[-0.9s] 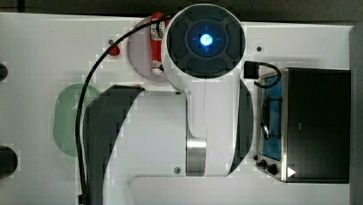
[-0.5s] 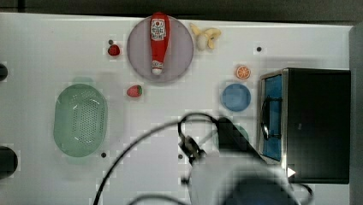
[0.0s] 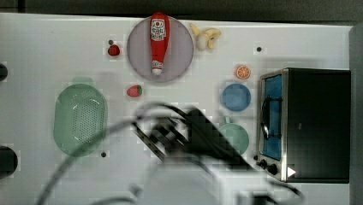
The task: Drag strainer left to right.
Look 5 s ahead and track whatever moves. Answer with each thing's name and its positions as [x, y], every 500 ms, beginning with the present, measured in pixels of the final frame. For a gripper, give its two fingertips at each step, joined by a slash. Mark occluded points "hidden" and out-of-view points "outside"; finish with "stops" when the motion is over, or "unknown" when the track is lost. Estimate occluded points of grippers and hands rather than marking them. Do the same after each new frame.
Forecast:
green oval strainer: [81, 120] [81, 120] [81, 120] [81, 121] [83, 124] [88, 124] [107, 122] [126, 120] [153, 122] [173, 119] [187, 117]
pink toy strawberry with green top: [134, 91] [134, 91] [134, 91] [134, 91] [134, 91] [135, 91] [139, 88] [142, 86] stops
gripper: [204, 166]/[172, 130] [108, 149]/[86, 123] [76, 149]/[65, 123] [82, 143]/[79, 118] [105, 140]/[105, 117] [103, 137]/[103, 113] [116, 135]/[117, 112] [141, 132]/[144, 109] [168, 132]/[169, 110] [187, 133]/[189, 111] [204, 130]/[205, 108]

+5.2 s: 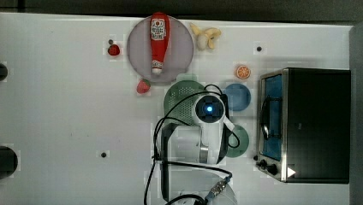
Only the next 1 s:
gripper: [206, 132]/[204, 110] [203, 129]/[190, 108] [209, 131]/[189, 101]

